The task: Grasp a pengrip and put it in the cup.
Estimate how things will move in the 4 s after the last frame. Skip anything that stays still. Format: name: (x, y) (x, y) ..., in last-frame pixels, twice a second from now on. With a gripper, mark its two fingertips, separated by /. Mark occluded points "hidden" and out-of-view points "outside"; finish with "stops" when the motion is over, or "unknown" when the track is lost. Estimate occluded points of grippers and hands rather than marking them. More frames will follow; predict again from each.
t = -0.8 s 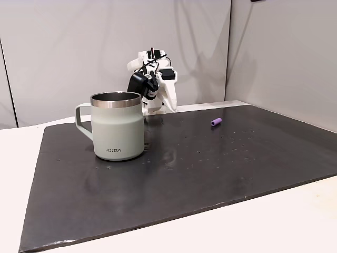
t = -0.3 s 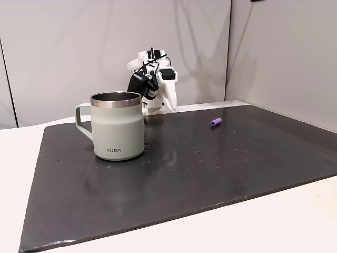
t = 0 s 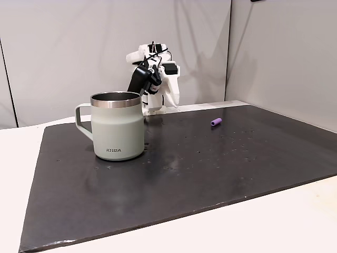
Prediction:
purple pen grip: (216, 122) (216, 122) (216, 122) (216, 122) (212, 121) (200, 112) (181, 92) (143, 75) (116, 68)
white robot gripper: (175, 106)/(177, 108) (186, 109)/(189, 110) (200, 111)/(208, 112) (208, 116)/(222, 119) (207, 119)/(219, 123) (199, 111)/(204, 113) (181, 92)/(185, 94) (145, 75)/(148, 78) (120, 68)/(122, 71)

